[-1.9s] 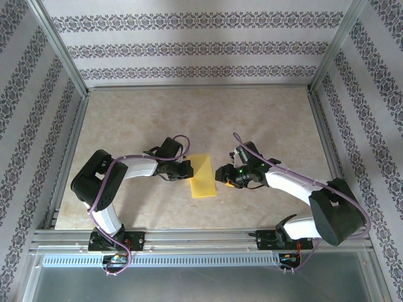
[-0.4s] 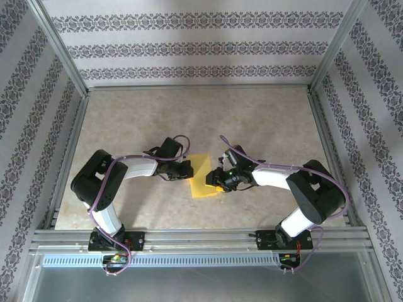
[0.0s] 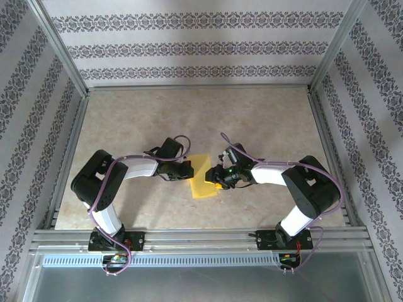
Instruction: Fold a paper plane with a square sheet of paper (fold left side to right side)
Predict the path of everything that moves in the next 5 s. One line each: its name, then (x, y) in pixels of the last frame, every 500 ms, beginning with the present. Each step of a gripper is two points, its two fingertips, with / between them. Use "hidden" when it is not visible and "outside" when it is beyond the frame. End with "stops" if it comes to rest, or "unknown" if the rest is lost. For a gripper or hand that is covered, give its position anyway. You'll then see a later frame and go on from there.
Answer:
robot's left gripper: (193, 176)/(193, 176) (193, 176)/(193, 176) (190, 167)/(194, 167) (205, 181)/(213, 190) (211, 180)/(219, 192) (215, 185)/(215, 186) (211, 182)/(211, 182) (209, 183)/(209, 183) (208, 182)/(208, 182) (204, 183)/(204, 183) (200, 182)/(200, 182)
robot's right gripper: (205, 180)/(212, 184) (205, 173)/(210, 176) (209, 173)/(209, 174) (210, 172)/(211, 172) (210, 171)/(211, 171) (211, 171)/(212, 171) (223, 154)/(228, 158) (219, 188)/(219, 188) (214, 195)/(215, 195) stops

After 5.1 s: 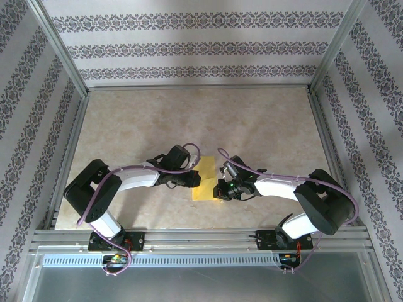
robot's left gripper: (200, 182)/(200, 182) (198, 182)/(198, 182) (198, 181)/(198, 181) (197, 180)/(197, 180) (196, 180)/(197, 180) (197, 180)/(197, 180) (197, 180)/(197, 180) (197, 180)/(197, 180) (197, 180)/(197, 180) (196, 179)/(198, 179) (193, 171)/(196, 171)
robot's right gripper: (214, 196)/(215, 196) (215, 196)/(215, 196) (215, 196)/(215, 196) (215, 196)/(215, 196) (215, 196)/(215, 196) (215, 195)/(216, 195) (206, 180)/(207, 180) (200, 181)/(201, 182) stops

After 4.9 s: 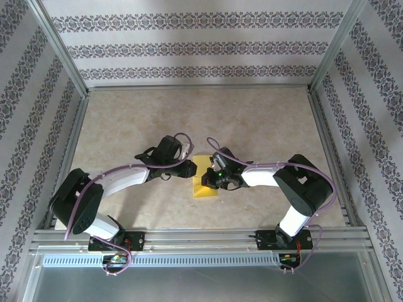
robot's left gripper: (193, 170)/(196, 170) (197, 189)/(199, 189) (197, 194)/(200, 194) stops
robot's right gripper: (202, 184)/(202, 184) (202, 184)/(202, 184) (202, 184)/(202, 184) (202, 184)/(202, 184) (202, 184)/(202, 184) (202, 183)/(202, 183) (200, 183)/(200, 183) (202, 185)/(202, 185) (206, 181)/(207, 182) (220, 173)/(220, 173) (209, 178)/(209, 178)

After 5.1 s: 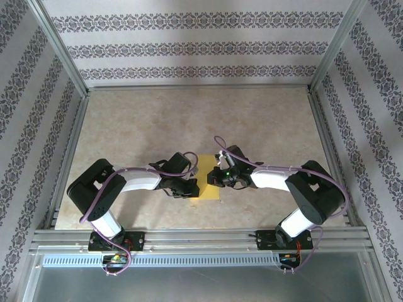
robot's left gripper: (198, 197)/(198, 197) (198, 196)/(199, 195) (206, 189)/(206, 189) (207, 189)/(208, 189) (206, 190)/(206, 190) (202, 194)/(202, 194) (198, 195)/(198, 195) (193, 198)/(193, 198) (184, 188)/(189, 187) (193, 180)/(199, 178) (200, 175)/(200, 175)
robot's right gripper: (207, 181)/(207, 181) (209, 181)/(209, 181) (208, 181)/(209, 181) (209, 181)/(209, 181) (209, 181)/(209, 181) (208, 182)/(209, 182) (208, 182)/(208, 182) (208, 182)/(209, 182) (210, 163)/(216, 166) (220, 162)/(232, 167) (221, 167)/(232, 172)

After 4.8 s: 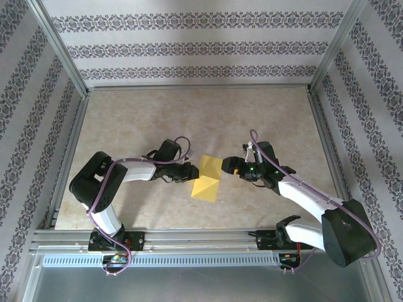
yellow sheet of paper: (207, 178) (208, 176) (209, 171) (210, 165) (212, 148) (213, 123) (211, 124) (211, 128) (205, 135) (199, 144) (194, 159)
robot's left gripper: (197, 178)/(200, 177) (199, 171)/(199, 171) (197, 171)/(197, 171) (190, 165)/(196, 164) (178, 147)/(185, 143) (198, 140)/(199, 135) (202, 137)/(201, 135) (202, 138)/(202, 138) (196, 139)/(196, 139) (184, 151)/(184, 151) (183, 168)/(183, 168)
robot's right gripper: (222, 166)/(233, 171) (216, 170)/(226, 175) (205, 173)/(212, 177) (207, 170)/(207, 170) (220, 133)/(221, 133) (212, 126)/(213, 126) (209, 126)/(210, 126) (214, 125)/(217, 125) (237, 133)/(246, 135) (252, 140)/(269, 147) (254, 141)/(271, 149)

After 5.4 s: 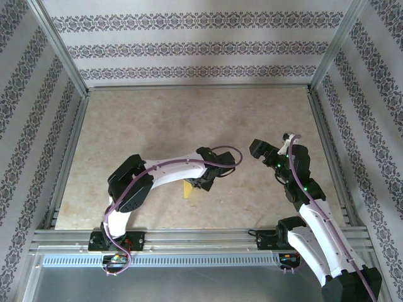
yellow sheet of paper: (191, 176) (199, 176) stops
robot's left gripper: (195, 182)/(195, 182) (202, 185)/(211, 189) (201, 169)/(212, 169) (183, 165)/(192, 162) (180, 165)/(189, 161) (184, 180)/(191, 178) (186, 182)/(192, 180) (187, 182)/(192, 180) (191, 180)/(196, 179) (191, 178)/(197, 176) (194, 176)/(195, 176)
robot's right gripper: (254, 142)/(271, 149) (250, 145)/(266, 153) (241, 152)/(250, 158) (212, 177)/(213, 177) (209, 181)/(209, 181) stops

